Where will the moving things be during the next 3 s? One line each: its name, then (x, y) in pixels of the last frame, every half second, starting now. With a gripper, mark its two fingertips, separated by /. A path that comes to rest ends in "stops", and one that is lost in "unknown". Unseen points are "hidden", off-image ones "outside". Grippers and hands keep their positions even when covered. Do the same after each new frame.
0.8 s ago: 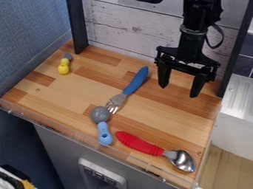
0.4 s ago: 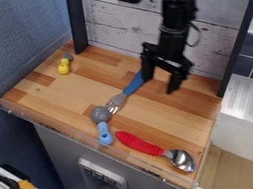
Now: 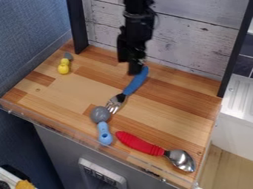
toy knife with yellow handle: (65, 64) (65, 64) (65, 64) (65, 64) (69, 64) (75, 63) (79, 63)
black robot gripper: (122, 62)/(132, 75) (102, 50)/(96, 60) (89, 51)/(82, 62) (57, 57)/(59, 69) (53, 62)/(56, 72) (58, 65)/(61, 74) (61, 67)/(64, 75)

